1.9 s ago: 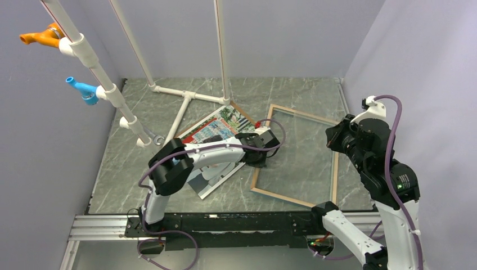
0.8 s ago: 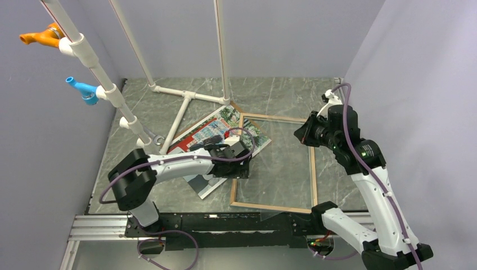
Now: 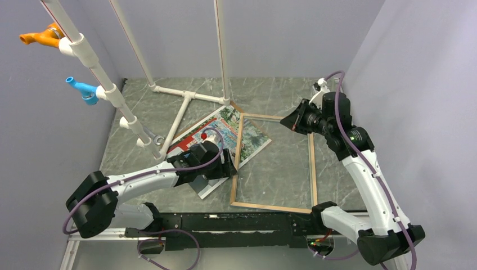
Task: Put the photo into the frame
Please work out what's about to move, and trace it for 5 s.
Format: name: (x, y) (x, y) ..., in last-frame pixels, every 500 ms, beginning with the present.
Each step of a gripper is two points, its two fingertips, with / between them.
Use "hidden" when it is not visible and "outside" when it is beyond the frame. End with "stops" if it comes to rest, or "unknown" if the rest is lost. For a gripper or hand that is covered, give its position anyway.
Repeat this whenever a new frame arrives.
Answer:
robot's right gripper: (282, 121)/(282, 121) (293, 113)/(293, 113) (299, 122)/(299, 122) (296, 126)/(296, 126) (294, 127)/(294, 127) (293, 127)/(293, 127) (292, 125)/(292, 125) (293, 121)/(293, 121) (292, 123)/(292, 124) stops

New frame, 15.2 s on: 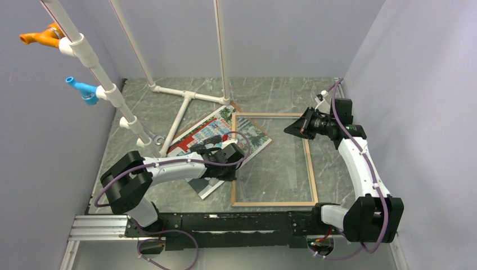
wooden picture frame: (271, 157) (271, 157) (270, 155) (270, 155) (270, 155) (269, 154) (268, 155) (265, 156) (261, 158) stops
robot's left gripper: (232, 178)/(232, 178) (232, 178)/(232, 178) (232, 178)/(232, 178) (232, 177)/(232, 177) (232, 177)/(232, 177) (232, 177)/(232, 177) (231, 177)/(231, 177) (224, 183)/(224, 183) (219, 176)/(224, 176) (217, 172)/(222, 171) (221, 169)/(221, 169)

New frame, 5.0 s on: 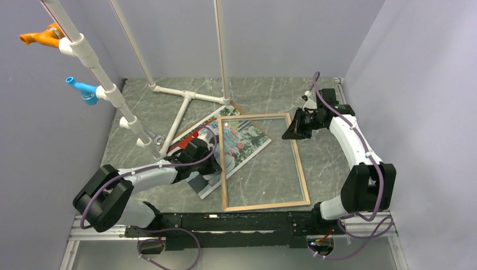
robot's right gripper: (282, 137)/(282, 137) (278, 129)/(278, 129) (277, 120)/(277, 120) (273, 118)/(274, 118) (270, 121)/(270, 121) (268, 124)/(268, 124) (268, 127)/(269, 127) (270, 129)/(270, 129) (273, 133)/(273, 133) (277, 135)/(277, 136) (280, 137)/(281, 137)

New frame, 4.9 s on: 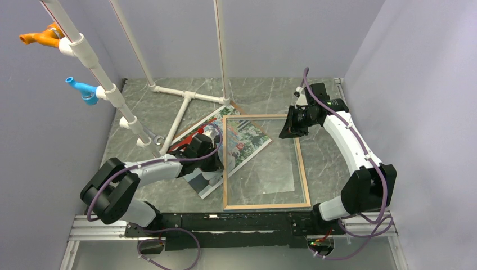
wooden picture frame: (262, 160) (262, 160) (263, 159) (264, 158) (265, 158) (265, 158) (266, 158) (266, 158) (266, 158) (272, 157) (289, 160)
clear glass pane: (260, 159) (261, 159) (262, 159) (263, 158) (264, 158) (265, 158) (266, 158) (266, 158) (266, 158) (272, 157) (289, 160)
robot's left gripper: (223, 167)/(223, 167) (223, 167)/(223, 167) (224, 167)/(224, 167) (225, 166)/(225, 166) (226, 166)/(226, 166) (226, 166)/(226, 166) (226, 166)/(226, 166) (226, 166)/(227, 166) (219, 169)/(226, 169) (232, 167)/(236, 167) (250, 163)/(252, 163)
robot's right gripper: (280, 137)/(281, 137) (280, 138)/(282, 138) (281, 137)/(284, 138) (275, 139)/(286, 142) (274, 143)/(293, 147) (277, 146)/(298, 150) (283, 149)/(304, 152) (285, 150)/(307, 152) (277, 147)/(299, 151) stops

